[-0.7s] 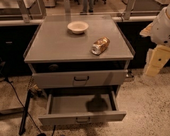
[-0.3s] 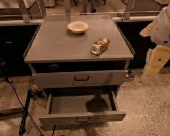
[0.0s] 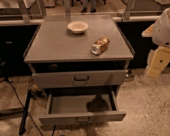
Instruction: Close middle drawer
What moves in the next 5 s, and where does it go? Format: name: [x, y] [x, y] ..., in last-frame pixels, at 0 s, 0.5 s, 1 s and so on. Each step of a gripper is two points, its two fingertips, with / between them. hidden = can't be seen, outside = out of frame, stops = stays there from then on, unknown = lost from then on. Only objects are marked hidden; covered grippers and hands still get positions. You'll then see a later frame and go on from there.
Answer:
robot gripper: [142, 35]/[149, 79] [140, 60]/[142, 88] [133, 85]/[133, 97] [127, 101]/[127, 104] [126, 101]/[126, 104] [127, 106]/[126, 109] [124, 113]/[124, 116] [121, 120]/[120, 123] [119, 123]/[118, 125] [117, 123]/[117, 125] [116, 122]/[115, 125]

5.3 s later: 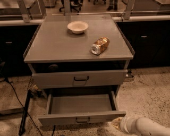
gray drawer with black handle: [82, 105] [82, 104] [82, 103] [82, 100] [81, 97] [81, 92] [81, 92] [81, 90] [81, 88] stops
robot gripper: [112, 121]/[112, 124] [109, 120]/[109, 122] [106, 118]/[105, 120] [103, 114]/[103, 116] [101, 109]/[100, 112] [100, 105]/[99, 107] [99, 104]/[99, 106] [98, 101]/[97, 103] [96, 98]/[95, 100] [97, 99]/[96, 101] [98, 100]/[97, 102]

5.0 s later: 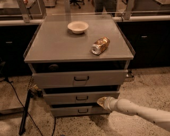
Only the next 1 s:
robot gripper: [98, 100]/[97, 102] [101, 104]/[100, 106] [101, 106]/[101, 108]

